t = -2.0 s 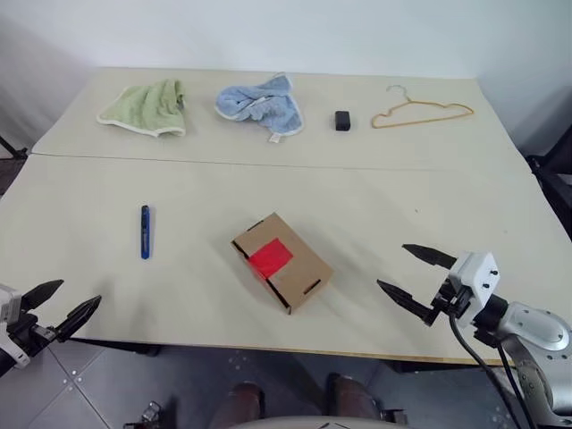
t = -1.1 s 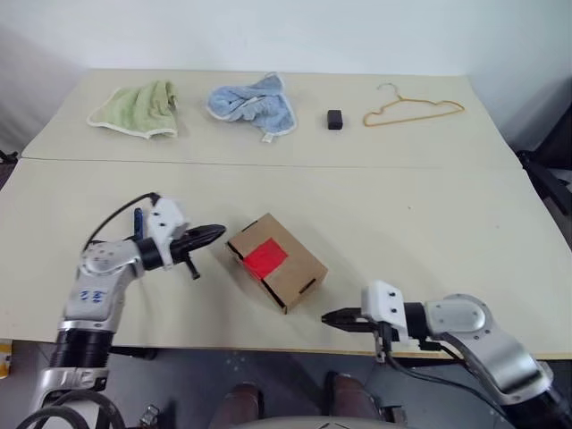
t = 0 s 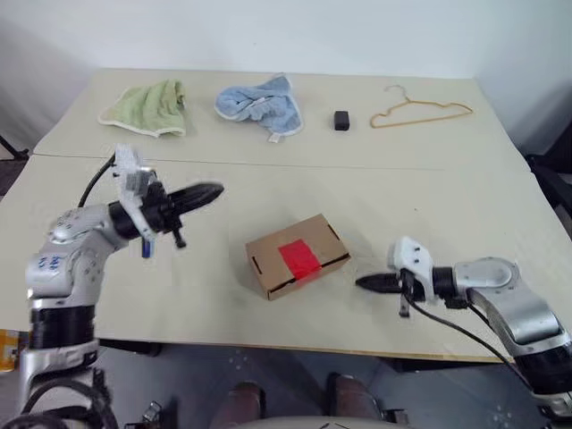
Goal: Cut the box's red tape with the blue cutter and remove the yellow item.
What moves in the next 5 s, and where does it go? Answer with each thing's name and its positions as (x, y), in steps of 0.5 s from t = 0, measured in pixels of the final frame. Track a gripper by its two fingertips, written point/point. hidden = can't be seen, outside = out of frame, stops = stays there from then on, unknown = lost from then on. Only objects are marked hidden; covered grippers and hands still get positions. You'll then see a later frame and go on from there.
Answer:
cardboard box with red tape: (298, 256) (300, 251) (303, 246) (304, 246) (309, 246) stops
blue cutter: (145, 231) (145, 231) (145, 231) (145, 231) (145, 231) (145, 231) (150, 229) (163, 223) (180, 207) (253, 327) (284, 330)
left gripper: (223, 186)/(223, 189) (251, 222)/(251, 225) (278, 258)/(278, 261) (196, 266)/(212, 265) (94, 276)/(130, 271) (95, 255)/(135, 251) (137, 242)/(165, 243) (153, 238)/(170, 239) (172, 229)/(178, 231) (235, 324)/(234, 333) (265, 324)/(265, 333)
right gripper: (356, 281)/(356, 283) (341, 255)/(341, 258) (325, 229)/(325, 232) (347, 222)/(344, 244) (375, 217)/(370, 261) (382, 216)/(376, 269) (380, 217)/(373, 272) (386, 215)/(377, 269) (388, 215)/(379, 273) (352, 282)/(360, 346) (319, 322)/(318, 340)

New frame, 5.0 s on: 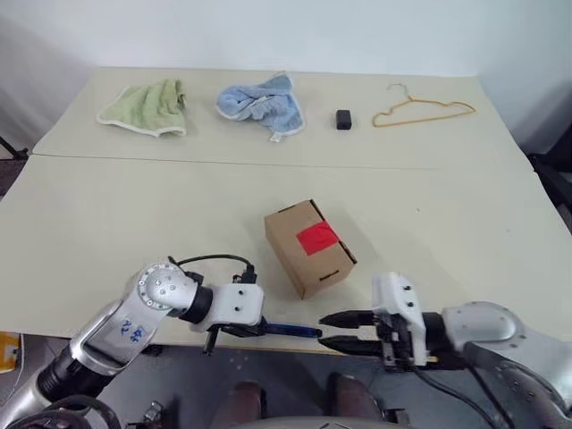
blue cutter: (284, 330) (291, 332) (290, 330) (290, 327) (291, 326) (292, 324) stops
left gripper: (265, 324)/(265, 333) (273, 326)/(272, 334) (273, 325)/(271, 333) (273, 324)/(272, 332) (273, 322)/(272, 331) (275, 321)/(274, 330) stops
right gripper: (319, 322)/(318, 340) (304, 328)/(304, 332) (298, 326)/(298, 332) (290, 323)/(290, 327) (307, 322)/(307, 326) (302, 326)/(302, 330) (327, 329)/(327, 333) (316, 320)/(316, 324) (303, 326)/(303, 331) (296, 329)/(296, 334) (316, 324)/(316, 329)

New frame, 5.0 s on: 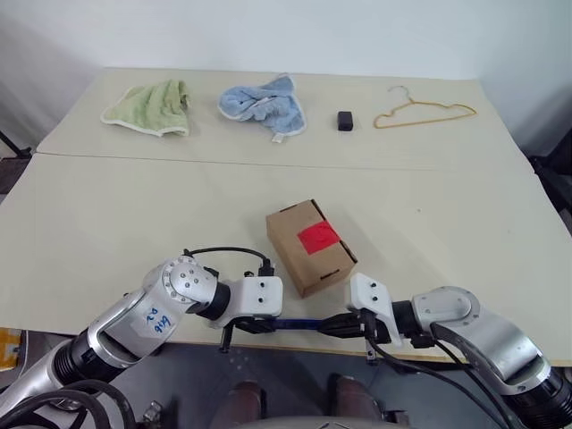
blue cutter: (296, 324) (296, 324) (303, 316) (315, 303) (326, 292) (324, 290) (325, 291) (325, 291) (368, 262) (410, 233) (385, 206)
left gripper: (278, 321)/(276, 330) (278, 321)/(276, 330) (285, 312)/(283, 322) (296, 297)/(295, 308) (307, 285)/(305, 297) (307, 283)/(305, 295) (307, 284)/(306, 296) (307, 284)/(305, 298) (308, 262)/(307, 271) (310, 240)/(310, 244) (310, 230)/(310, 234)
right gripper: (316, 324)/(316, 329) (302, 323)/(302, 327) (308, 313)/(304, 320) (324, 297)/(315, 309) (336, 283)/(321, 298) (329, 285)/(324, 294) (333, 287)/(326, 296) (332, 288)/(328, 296) (379, 259)/(376, 267) (427, 229)/(423, 238) (397, 202)/(395, 210)

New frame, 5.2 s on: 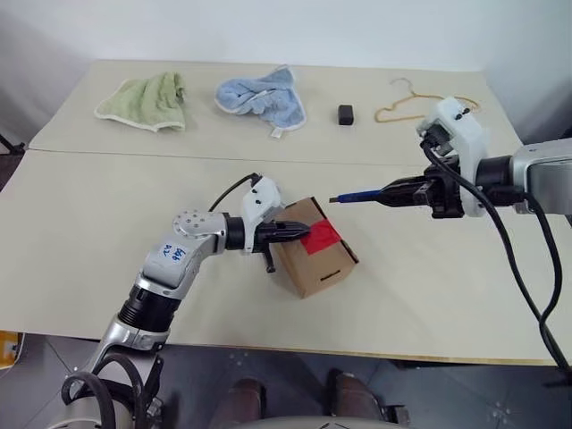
blue cutter: (368, 195) (354, 200) (356, 202) (355, 206) (350, 198) (349, 199) (348, 201) (349, 203) (350, 207) stops
right gripper: (378, 191)/(376, 199) (361, 197)/(360, 205) (363, 198)/(361, 206) (362, 202)/(361, 210) (358, 195)/(356, 203) (357, 195)/(355, 203) (355, 198)/(354, 205) (356, 200)/(354, 207) (358, 204)/(357, 211) (355, 204)/(353, 211) (351, 204)/(350, 211)

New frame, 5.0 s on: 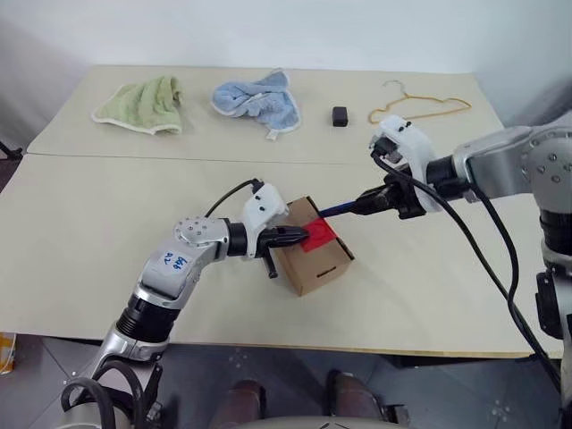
blue cutter: (346, 207) (344, 207) (343, 211) (343, 213) (344, 215) (349, 219) (349, 218) (351, 222) (355, 229) (358, 237) (359, 245)
left gripper: (309, 232)/(309, 236) (312, 232)/(312, 235) (315, 232)/(315, 236) (316, 232)/(316, 236) (317, 233)/(317, 237) (318, 235)/(318, 239) stops
right gripper: (351, 204)/(350, 211) (347, 204)/(346, 212) (345, 210)/(343, 217) (344, 212)/(343, 219) (348, 215)/(346, 221) (354, 222)/(352, 228) (355, 222)/(353, 229) (359, 229)/(357, 236) (367, 241)/(364, 247) (373, 254)/(370, 260) (373, 266)/(371, 272)

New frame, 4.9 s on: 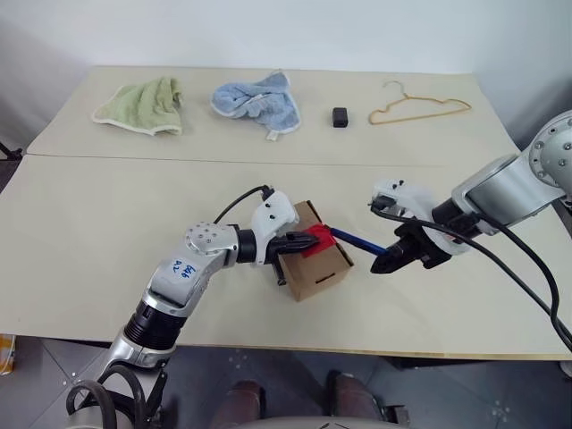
blue cutter: (359, 243) (357, 250) (349, 224) (341, 217) (335, 208) (345, 209) (355, 211) (348, 205) (334, 213) (330, 222) (329, 225)
left gripper: (319, 239)/(319, 242) (318, 239)/(318, 242) (316, 238)/(316, 241) (304, 257)/(304, 261) (301, 275)/(301, 279) (305, 255)/(305, 259) (308, 235)/(308, 239) (302, 199)/(302, 215) (322, 178)/(315, 233) (325, 194)/(317, 230) (321, 214)/(316, 227)
right gripper: (374, 265)/(371, 271) (373, 271)/(370, 277) (365, 246)/(362, 252) (352, 238)/(349, 244) (343, 229)/(341, 235) (356, 230)/(354, 237) (369, 232)/(367, 238) (361, 230)/(358, 236) (347, 239)/(343, 246) (343, 246)/(340, 253) (342, 246)/(339, 253)

